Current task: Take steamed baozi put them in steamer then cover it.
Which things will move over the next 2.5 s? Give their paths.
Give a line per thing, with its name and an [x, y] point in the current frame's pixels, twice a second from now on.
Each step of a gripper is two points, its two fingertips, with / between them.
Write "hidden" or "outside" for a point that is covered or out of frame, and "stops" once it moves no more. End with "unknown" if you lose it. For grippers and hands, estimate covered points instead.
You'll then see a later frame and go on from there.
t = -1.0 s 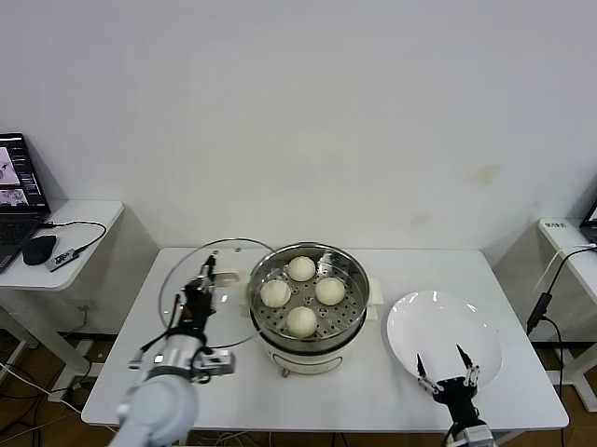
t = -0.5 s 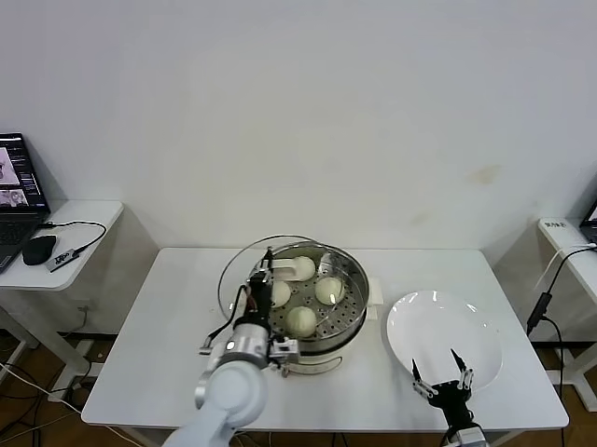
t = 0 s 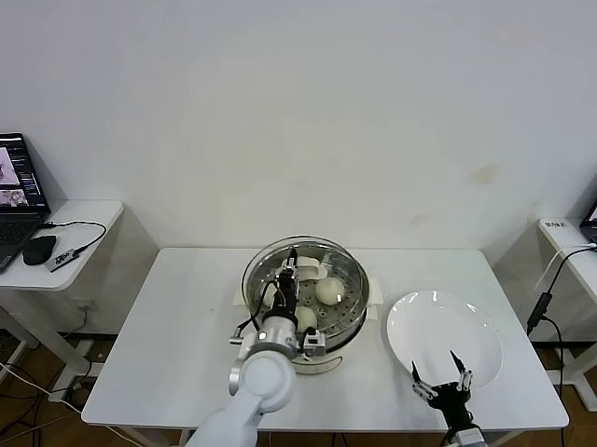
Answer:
robot's left gripper: [296, 249]/[296, 251] [303, 254]/[303, 256] [306, 256]/[306, 258] [305, 252]/[307, 268] [282, 254]/[293, 282] [203, 283]/[245, 301]
robot's right gripper: [451, 351]/[414, 359] [448, 353]/[412, 361] [446, 354]/[410, 363] [444, 355]/[409, 364] [446, 359]/[410, 368] [443, 359]/[407, 370]

